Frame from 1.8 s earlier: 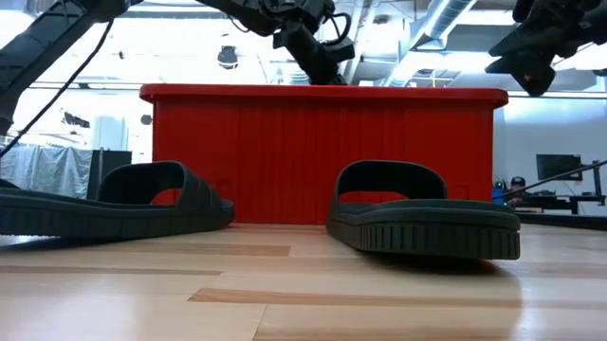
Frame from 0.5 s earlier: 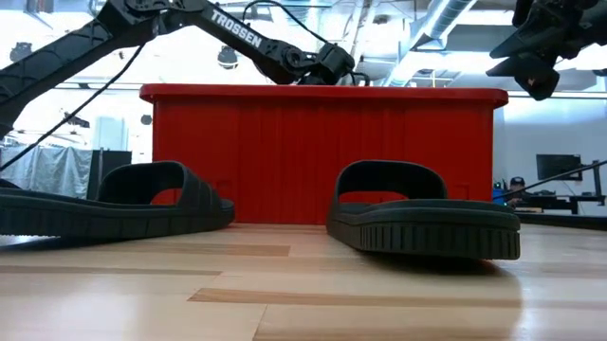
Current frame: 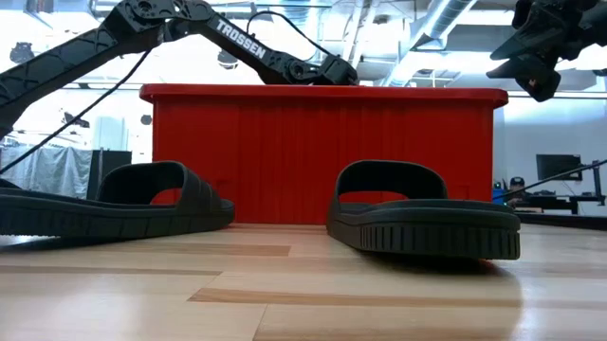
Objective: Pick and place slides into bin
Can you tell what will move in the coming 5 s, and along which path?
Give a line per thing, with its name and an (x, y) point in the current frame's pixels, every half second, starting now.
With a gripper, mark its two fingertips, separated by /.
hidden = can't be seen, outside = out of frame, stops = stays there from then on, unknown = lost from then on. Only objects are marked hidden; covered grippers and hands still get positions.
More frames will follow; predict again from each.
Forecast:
robot's left gripper: (354, 158)/(355, 158) (356, 158)/(357, 159) (356, 158)/(356, 160) (355, 156)/(357, 161) (357, 155)/(360, 160) (345, 140)/(345, 147) (322, 63)/(327, 62) outside outside outside (206, 22)/(207, 11)
robot's right gripper: (490, 62)/(487, 75) (490, 61)/(487, 76) (490, 61)/(487, 75) (490, 61)/(487, 75) (490, 61)/(487, 75) (490, 62)/(488, 76) (491, 63)/(488, 77) (484, 49)/(481, 63) (484, 47)/(480, 62) stops

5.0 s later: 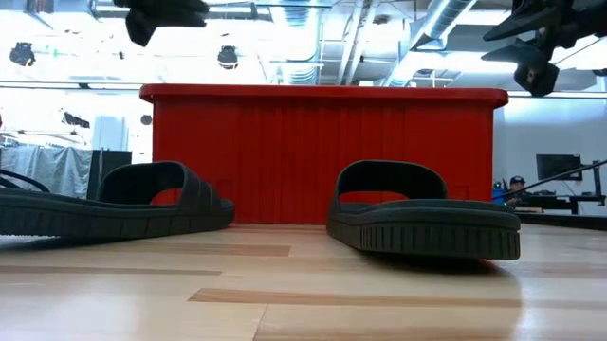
black slide sandal: (116, 205) (116, 205) (116, 205) (116, 205) (116, 204) (116, 205) (116, 205) (116, 205) (119, 205) (127, 206) (124, 178)
robot's left gripper: (206, 22)/(207, 11) (175, 81)/(172, 68) (131, 114)/(123, 100) (129, 155)/(120, 150) (117, 177)/(106, 174) (109, 160)/(101, 156) (101, 166)/(94, 164) (107, 183)/(101, 183) (115, 203)/(111, 207) (130, 199)/(130, 199) (124, 186)/(124, 186)
robot's right gripper: (483, 42)/(481, 59) (479, 55)/(478, 72) (480, 44)/(476, 63) (487, 37)/(482, 57) (493, 31)/(488, 53) stops

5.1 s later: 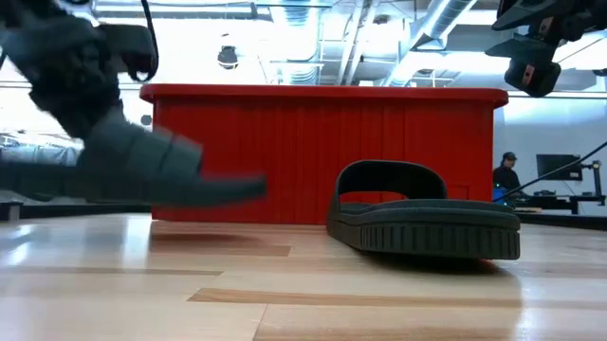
black slide sandal: (123, 170) (138, 47) (193, 12) (232, 36) (250, 46) (254, 58) hidden hidden hidden hidden hidden
robot's left gripper: (132, 167)/(132, 167) (163, 71)/(163, 71) (206, 30)/(206, 30) (234, 45)/(234, 45) (249, 53)/(249, 53) (250, 57)/(250, 57) (232, 83)/(232, 83) (247, 92)/(247, 92) (251, 104)/(251, 104) (240, 112)/(240, 112) (232, 123)/(232, 123)
robot's right gripper: (494, 31)/(488, 53) (497, 39)/(492, 60) (498, 39)/(492, 60) (500, 37)/(494, 58) (505, 45)/(499, 65) (505, 45)/(499, 65) (505, 45)/(498, 65) (504, 45)/(498, 66) (510, 55)/(504, 75) (516, 65)/(510, 84) (524, 77)/(519, 95)

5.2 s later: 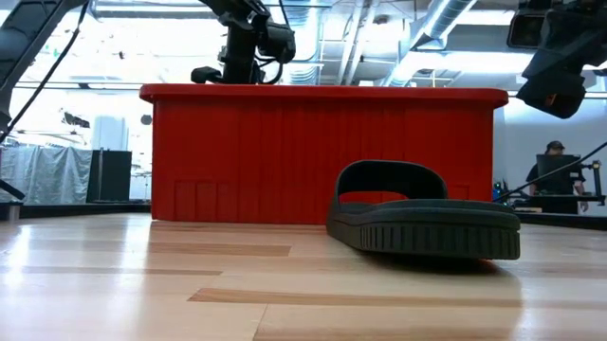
red plastic bin: (323, 154) (323, 154) (323, 154) (323, 154) (323, 154) (323, 154) (323, 154) (322, 155) (317, 155) (313, 155) (311, 155)
robot's left gripper: (229, 123)/(229, 123) (228, 124)/(228, 124) (229, 127)/(229, 127) (229, 127)/(234, 129) (231, 125)/(236, 128) (251, 68)/(257, 69) (247, 18)/(253, 18) outside outside outside outside
robot's right gripper: (526, 79)/(520, 96) (526, 78)/(520, 96) (526, 78)/(520, 95) (526, 78)/(521, 95) (526, 78)/(521, 95) (524, 78)/(519, 96) (511, 66)/(507, 85) (486, 62)/(484, 80) (469, 61)/(468, 79) (458, 69)/(458, 86) (472, 60)/(469, 79)

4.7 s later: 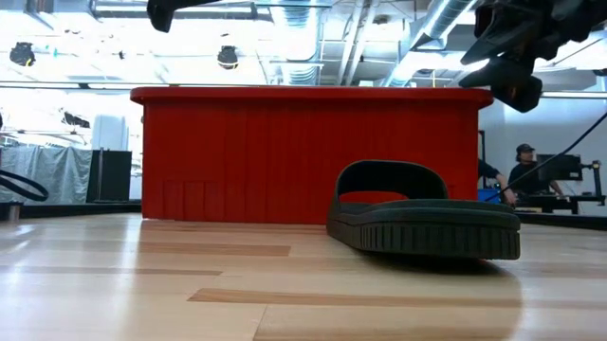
black slide sandal: (420, 215) (420, 215) (420, 215) (420, 215) (418, 215) (412, 215) (408, 214) (405, 213) (399, 212) (381, 211) (376, 210)
robot's right gripper: (462, 66)/(461, 84) (484, 51)/(481, 72) (524, 28)/(519, 55) (510, 92)/(512, 113) (447, 139)/(456, 152) (434, 186)/(443, 189) (416, 185)/(425, 186) (411, 180)/(421, 182) (399, 172)/(409, 174) (370, 170)/(379, 172) (375, 184)/(375, 184)

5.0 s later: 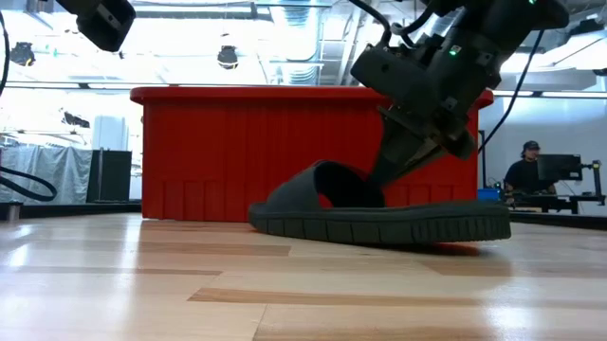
black slide sandal: (376, 210) (376, 212) (376, 212) (376, 212) (374, 210) (366, 176) (351, 111) (334, 63) (315, 17) (307, 1) (301, 2)
robot's right gripper: (375, 184)/(375, 184) (396, 167)/(396, 167) (373, 170)/(377, 171) (370, 149)/(370, 145) (373, 190)/(370, 183) (350, 186)/(351, 186) (347, 116)/(347, 116) (333, 31)/(333, 31) (326, 23)/(326, 23) outside (310, 2)/(310, 2)

